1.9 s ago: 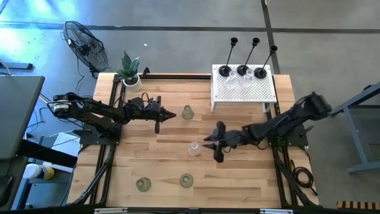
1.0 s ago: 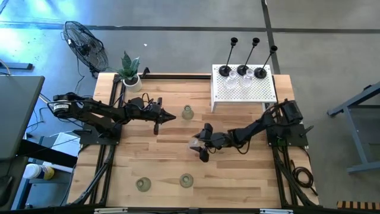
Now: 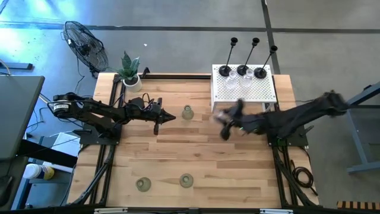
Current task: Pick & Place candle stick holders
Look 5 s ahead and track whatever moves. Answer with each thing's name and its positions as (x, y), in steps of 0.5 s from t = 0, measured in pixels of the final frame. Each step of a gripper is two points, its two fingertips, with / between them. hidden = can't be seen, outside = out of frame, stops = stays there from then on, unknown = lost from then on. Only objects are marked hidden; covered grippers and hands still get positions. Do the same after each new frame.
clear glass candle holder: (218, 117) (259, 90) (260, 79) (259, 77) (261, 78) (262, 78) stops
robot's right gripper: (213, 116)/(216, 111) (258, 84)/(264, 82) (264, 76)/(270, 76) (259, 73)/(265, 71) (260, 73)/(266, 72) (260, 73)/(266, 72) (261, 74)/(270, 73) (268, 70)/(276, 69) (270, 70)/(271, 70) (248, 87)/(248, 87) (234, 104)/(234, 104)

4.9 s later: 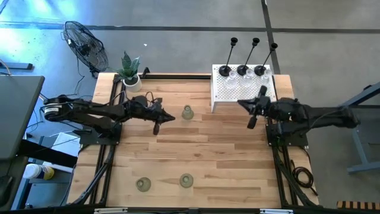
green glass candle holder: (143, 184) (143, 184) (143, 184) (143, 184) (143, 184) (143, 184) hidden hidden hidden hidden (185, 140)
robot's left gripper: (175, 119)/(175, 119) (172, 138)/(172, 138) (149, 153)/(149, 153) (135, 161)/(136, 169) (138, 172)/(139, 184) (140, 176)/(141, 189) (140, 178)/(141, 189) (139, 175)/(139, 183) (153, 159)/(152, 166) (173, 142)/(171, 149) (184, 136)/(181, 143)
robot's right gripper: (237, 101)/(237, 101) (222, 118)/(222, 118) (212, 126)/(212, 126) (210, 127)/(210, 127) stops

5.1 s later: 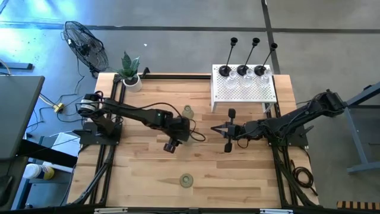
robot's left gripper: (184, 137)/(182, 143) (184, 137)/(182, 144) (185, 136)/(182, 145) (183, 132)/(180, 141) (179, 135)/(179, 135) (178, 124)/(178, 124) (170, 112)/(170, 112) (170, 115)/(170, 115) stops
robot's right gripper: (211, 128)/(211, 128) (211, 128)/(211, 128) (211, 128)/(211, 128) (211, 128)/(211, 128) (211, 128)/(211, 128) (208, 127)/(208, 127) (195, 135)/(195, 133) (181, 145)/(184, 134) (178, 144)/(181, 134) (178, 144)/(179, 137) (178, 143)/(179, 137)

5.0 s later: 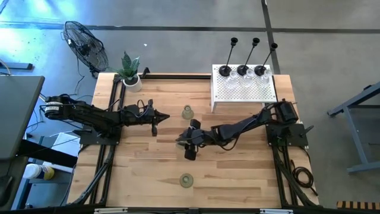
green glass candle holder: (183, 143) (189, 137) (201, 129) (218, 122) (231, 119) (247, 105) (249, 95) (248, 91) stops
robot's right gripper: (178, 143)/(179, 137) (182, 139)/(183, 132) (195, 132)/(196, 124) (212, 125)/(214, 117) (228, 121)/(230, 113) (246, 99)/(252, 94) (244, 91)/(250, 87) (245, 86)/(251, 82) stops

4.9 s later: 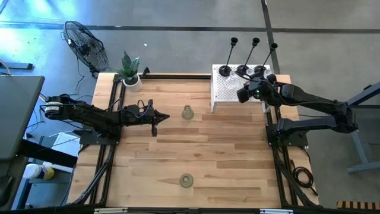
green glass candle holder: (186, 181) (186, 181) (186, 181) (186, 181) (186, 181) (186, 181) (186, 181) (186, 181) (187, 178) (188, 175) (223, 136)
robot's right gripper: (244, 84)/(250, 81) (243, 86)/(251, 82) (244, 80)/(253, 74) (240, 87)/(240, 87) (212, 136)/(212, 136) (196, 172)/(194, 163) (191, 187)/(187, 173) (187, 186)/(183, 173) (185, 186)/(182, 177) (186, 181)/(184, 173) (215, 140)/(216, 132)

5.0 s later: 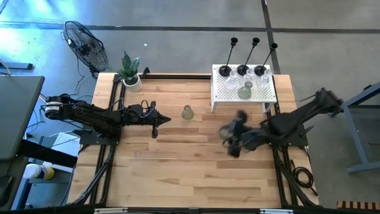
green glass candle holder: (225, 133) (255, 107) (266, 100) (267, 97) (266, 94) (263, 92) stops
robot's right gripper: (218, 137)/(220, 129) (257, 101)/(262, 97) (268, 91)/(274, 89) (268, 89)/(275, 87) (266, 87)/(272, 86) (262, 85)/(268, 84) (260, 84)/(266, 84) (260, 84)/(269, 82) (265, 81)/(271, 79) (252, 95)/(252, 95) (239, 114)/(239, 114)

